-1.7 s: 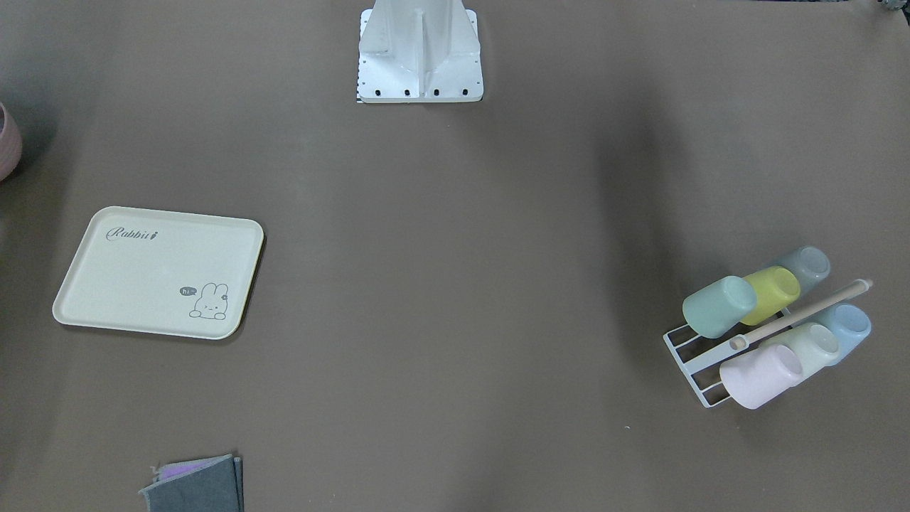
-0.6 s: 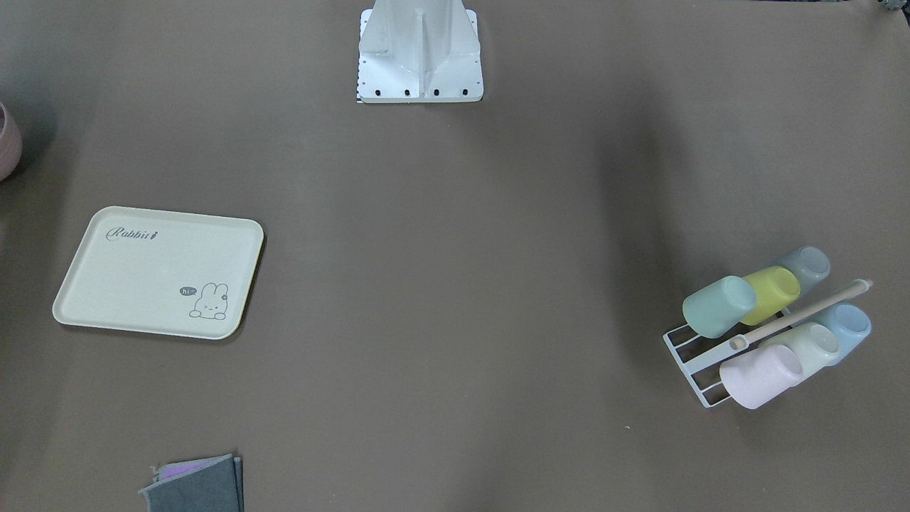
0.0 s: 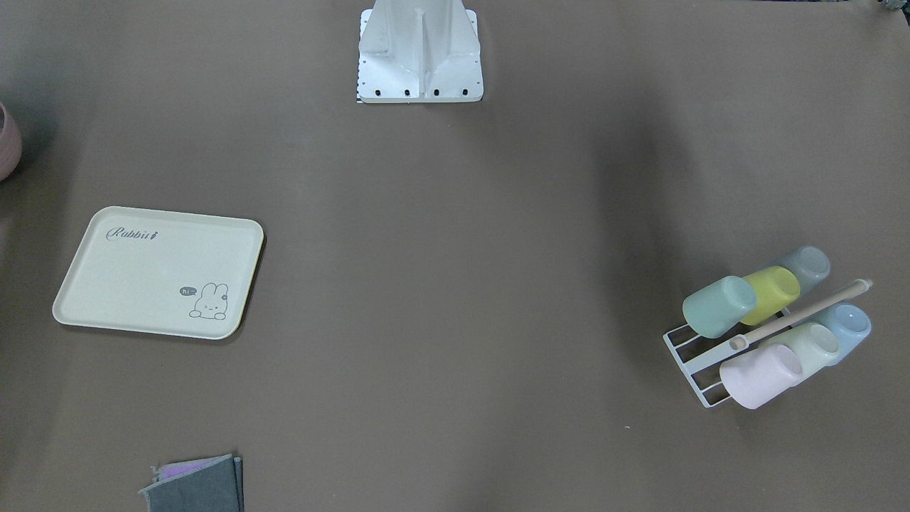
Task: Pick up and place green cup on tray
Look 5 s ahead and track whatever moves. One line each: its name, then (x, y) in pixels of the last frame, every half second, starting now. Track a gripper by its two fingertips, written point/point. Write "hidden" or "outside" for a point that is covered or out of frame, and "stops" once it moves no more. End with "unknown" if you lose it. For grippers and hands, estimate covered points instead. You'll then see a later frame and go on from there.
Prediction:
cream rabbit tray: (158, 272) (158, 272) (158, 272) (158, 272) (158, 272) (158, 272) (158, 272) (159, 264) (160, 254) (205, 248) (279, 248)
robot's left gripper: outside outside outside outside/(896, 180) outside/(845, 187) (904, 224)/(823, 210) (841, 255)/(797, 231) (758, 277)/(764, 242) (736, 284)/(759, 248) (723, 298)/(750, 265) (723, 307)/(750, 275)
robot's right gripper: outside outside outside outside (60, 231)/(6, 234) (98, 250)/(48, 252) (106, 259)/(63, 260) (96, 259)/(79, 260) (86, 251)/(82, 252) (102, 250)/(99, 250) (157, 259)/(154, 260)

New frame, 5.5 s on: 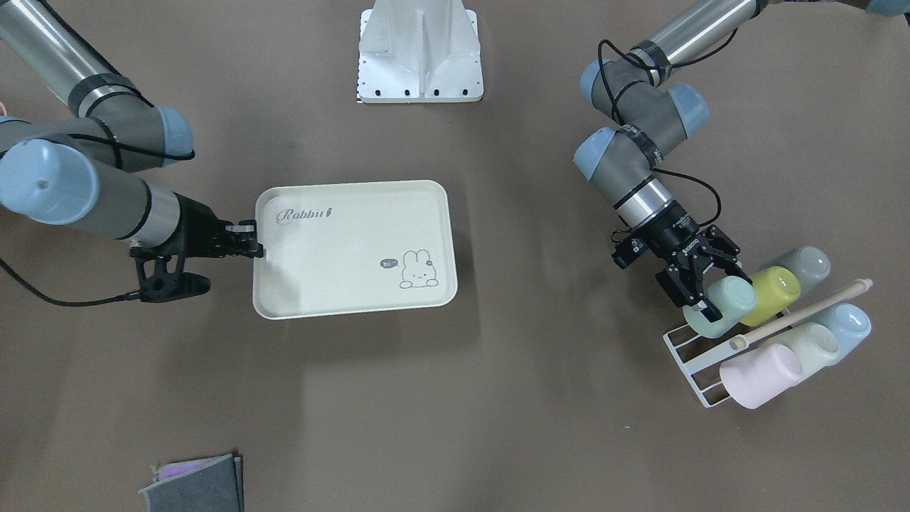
cream rabbit tray: (355, 249) (389, 231) (422, 213) (429, 206) stops
robot's left gripper: (717, 317)/(745, 286) (711, 326)/(739, 295) (710, 329)/(739, 299) (711, 331)/(739, 300) (709, 333)/(738, 302) (707, 335)/(736, 304) (707, 336)/(736, 305) (713, 336)/(734, 314) stops
robot's right gripper: (265, 250)/(263, 250) (334, 229)/(331, 229) (347, 212)/(345, 213) (340, 206)/(338, 207) (341, 204)/(338, 205) (347, 200)/(345, 200) (350, 198)/(348, 198) (350, 196)/(340, 198) (323, 203)/(293, 208) (190, 235)/(138, 243) outside

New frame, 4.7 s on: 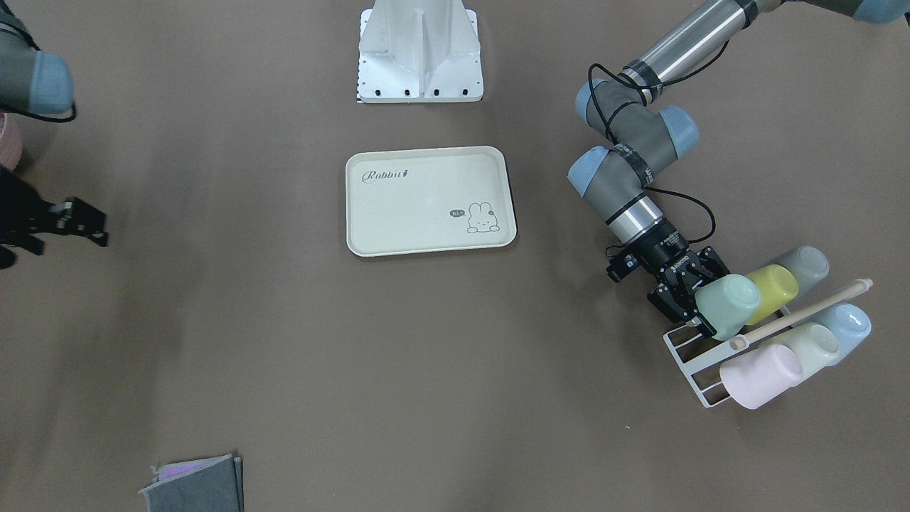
green cup: (728, 304) (734, 299) (743, 290) (750, 276) (758, 260) (739, 250) (700, 241) (637, 229) (573, 212) (509, 184) (466, 183)
robot's left gripper: (712, 333)/(735, 311) (715, 328)/(740, 308) (724, 317)/(751, 297) (734, 302)/(764, 282) (738, 287)/(770, 269) (707, 277)/(738, 263) (671, 267)/(697, 262) (606, 252)/(621, 251) (547, 219)/(548, 214) (490, 195)/(481, 182) (438, 190)/(426, 165)
robot's right gripper: (110, 238)/(52, 245) outside outside outside outside outside outside outside outside stops

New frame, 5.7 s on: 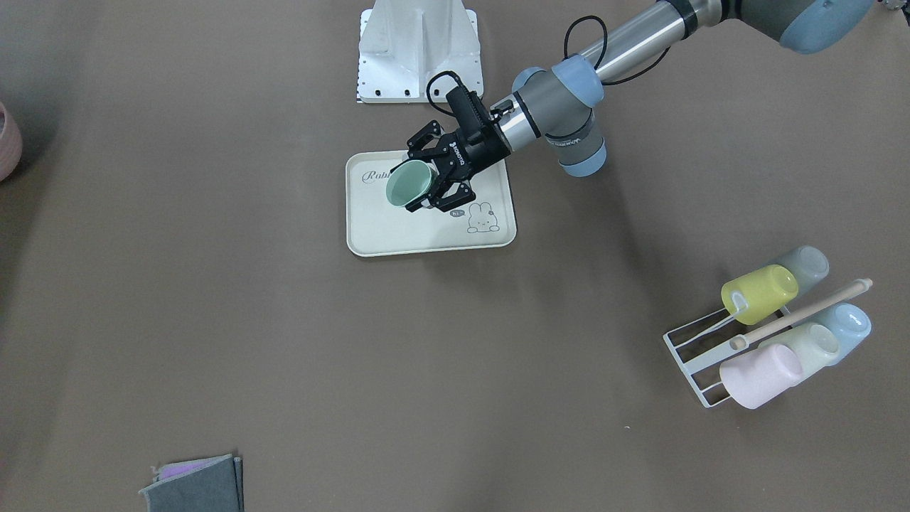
green cup: (411, 185) (415, 185) (420, 186) (424, 186) (425, 187) (427, 187) (432, 189) (443, 191) stops
robot's left gripper: (408, 206)/(395, 175) (416, 210)/(405, 180) (423, 208)/(413, 178) (417, 203)/(408, 173) (413, 201)/(405, 171) (413, 205)/(406, 176) (429, 210)/(419, 174) (437, 211)/(426, 172) (443, 202)/(431, 163) (433, 196)/(420, 155) (447, 226)/(427, 186)

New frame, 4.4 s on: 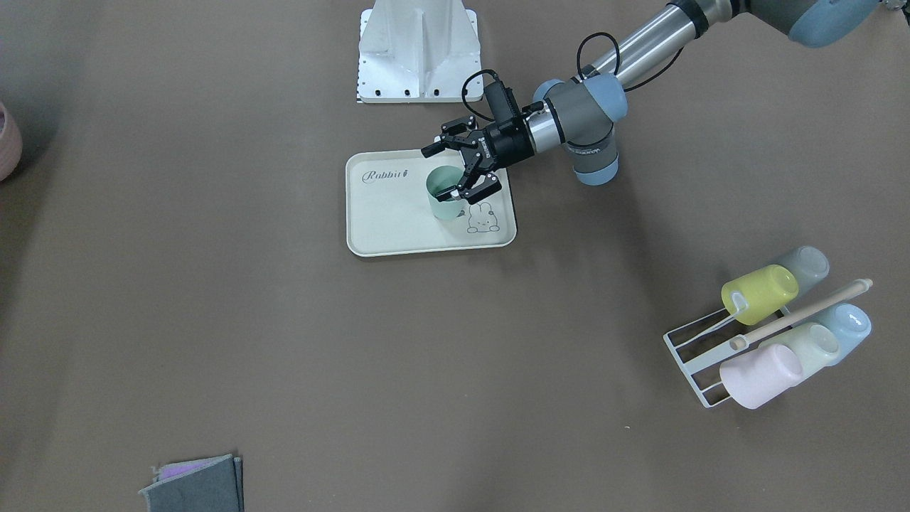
robot's left gripper: (436, 195)/(424, 155) (439, 217)/(422, 176) (491, 268)/(468, 231) (581, 319)/(547, 287) (673, 346)/(622, 318) (778, 351)/(709, 319) outside/(843, 276) outside/(909, 197) outside outside outside

